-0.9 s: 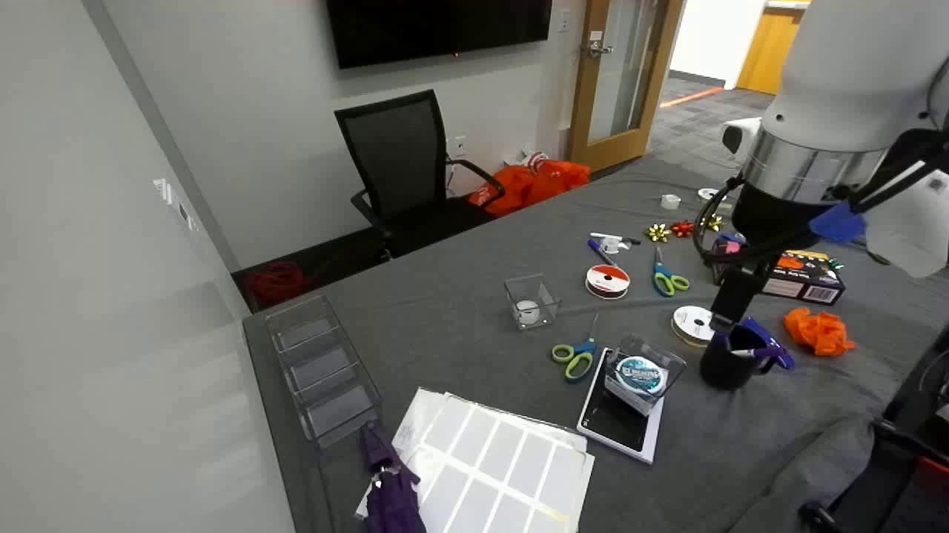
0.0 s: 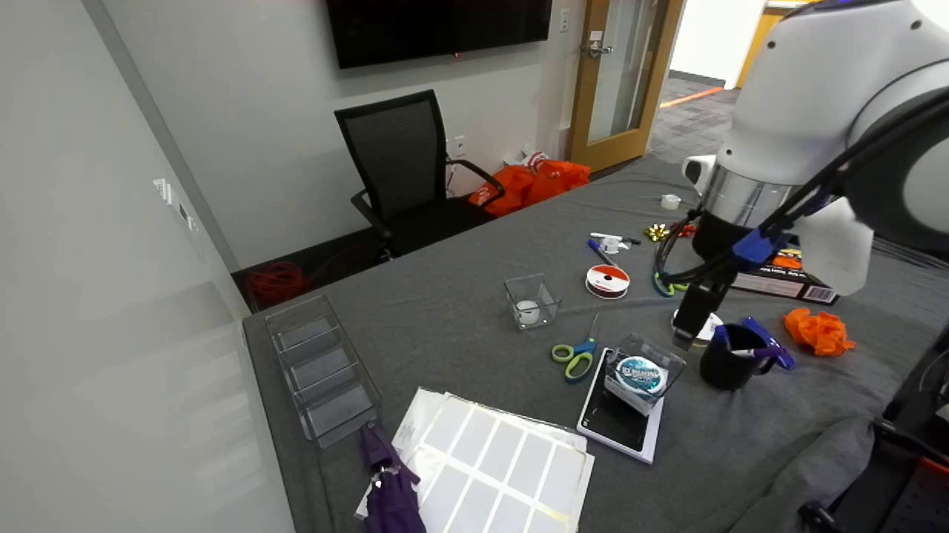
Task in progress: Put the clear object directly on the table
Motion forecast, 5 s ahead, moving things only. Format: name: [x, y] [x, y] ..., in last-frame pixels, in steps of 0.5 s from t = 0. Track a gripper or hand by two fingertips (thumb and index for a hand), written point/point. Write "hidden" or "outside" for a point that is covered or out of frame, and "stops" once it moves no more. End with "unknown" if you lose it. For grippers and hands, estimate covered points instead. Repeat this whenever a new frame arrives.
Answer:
clear plastic container holding a mint tin: [644, 375] [644, 375] [644, 375] [644, 375] [640, 373] [628, 354] [600, 331] [562, 314] [525, 296] [537, 322] [559, 335]
human hand: outside outside outside outside outside [856, 145]/[839, 160] [852, 153]/[836, 168] [846, 168]/[829, 183] [839, 183]/[822, 199] [853, 196]/[835, 211] [857, 193]/[839, 208]
gripper: [704, 303]/[682, 339] [664, 332]/[642, 364] [647, 355]/[625, 384] [628, 369]/[614, 387] [618, 380]/[616, 383] [611, 354]/[609, 356] [583, 313]/[581, 314] [540, 279]/[538, 279] [488, 278]/[486, 279] [508, 309]/[505, 310] [534, 330]/[532, 330]

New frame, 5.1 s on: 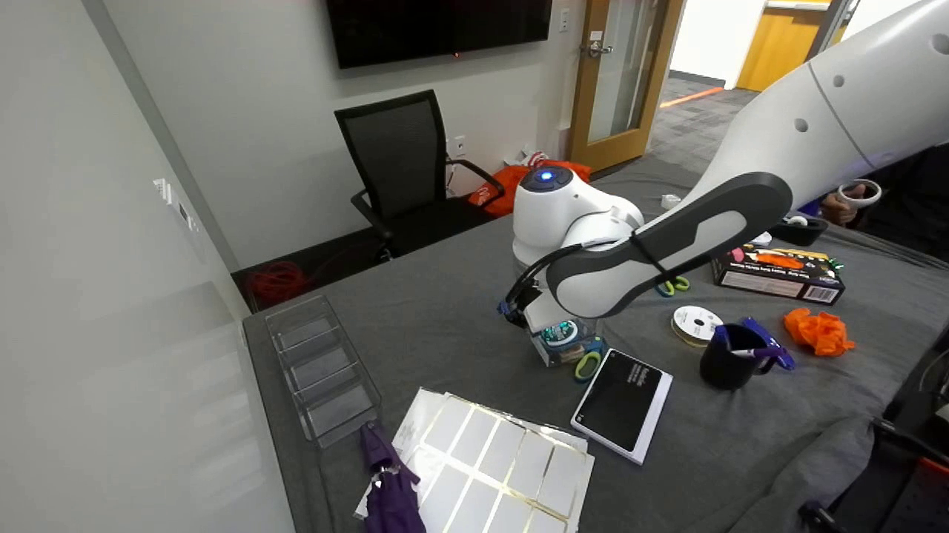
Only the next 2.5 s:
clear plastic container holding a mint tin: [562, 336] [566, 344] [559, 351] [549, 357] [539, 362] [537, 363]
gripper: [535, 330]/[533, 331] [538, 335]/[536, 336] [529, 341]/[526, 341] [525, 344]/[522, 344] [530, 341]/[508, 344] unknown

